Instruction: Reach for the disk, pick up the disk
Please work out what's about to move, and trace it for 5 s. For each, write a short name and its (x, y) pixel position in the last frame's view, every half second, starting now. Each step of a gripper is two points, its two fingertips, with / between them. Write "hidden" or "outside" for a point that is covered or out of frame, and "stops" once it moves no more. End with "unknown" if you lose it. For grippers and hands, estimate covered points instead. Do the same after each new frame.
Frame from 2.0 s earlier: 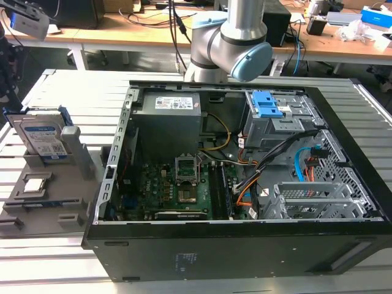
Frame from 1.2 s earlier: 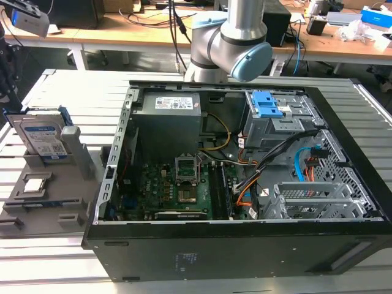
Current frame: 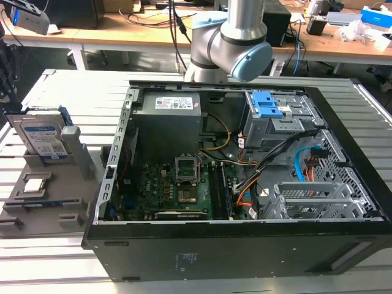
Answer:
gripper: (12, 109)/(12, 109) (13, 108)/(11, 110) (16, 103)/(8, 115) (18, 99)/(5, 117) (24, 92)/(11, 108) (27, 97)/(15, 113) (25, 101)/(13, 118) (24, 105)/(13, 121) (27, 108)/(16, 125) (30, 114)/(21, 131) (32, 117)/(22, 133)

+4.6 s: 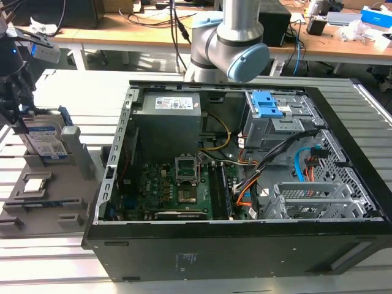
hard disk in blue caddy: (44, 135) (44, 135) (44, 135) (44, 135) (44, 135) (44, 135) (44, 135) (44, 134) (43, 132) (42, 129) (40, 126)
gripper: (31, 115)/(21, 131) (32, 117)/(22, 134) (32, 118)/(23, 135) (32, 119)/(24, 134) (31, 123)/(26, 131) (31, 123)/(26, 132) (31, 123)/(26, 132) (31, 123)/(26, 131) (29, 119)/(24, 128) (27, 115)/(21, 124) (25, 112)/(19, 120)

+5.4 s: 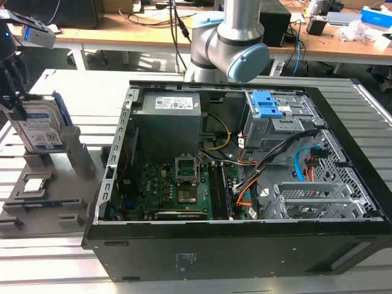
hard disk in blue caddy: (39, 123) (37, 120) (36, 118) (34, 114) (32, 110) (30, 105) (28, 100) (25, 95) (23, 89) (21, 84) (19, 79)
gripper: (24, 109)/(18, 118) (22, 106)/(16, 115) (20, 103)/(14, 112) (18, 99)/(12, 108) (15, 94)/(9, 103) (12, 89)/(6, 98) (9, 84)/(3, 92) (7, 80)/(0, 89) (4, 75)/outside (0, 68)/outside outside

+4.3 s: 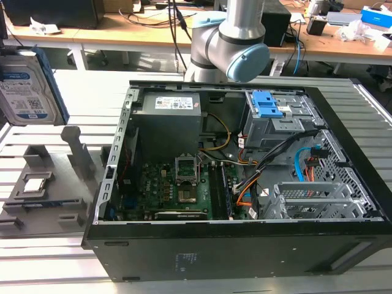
hard disk in blue caddy: (22, 86) (20, 81) (17, 76) (15, 70) (13, 65) (9, 57) (6, 49) (4, 45) (4, 45) (5, 45) (8, 45)
gripper: (2, 72)/outside outside outside outside outside outside outside outside outside outside outside

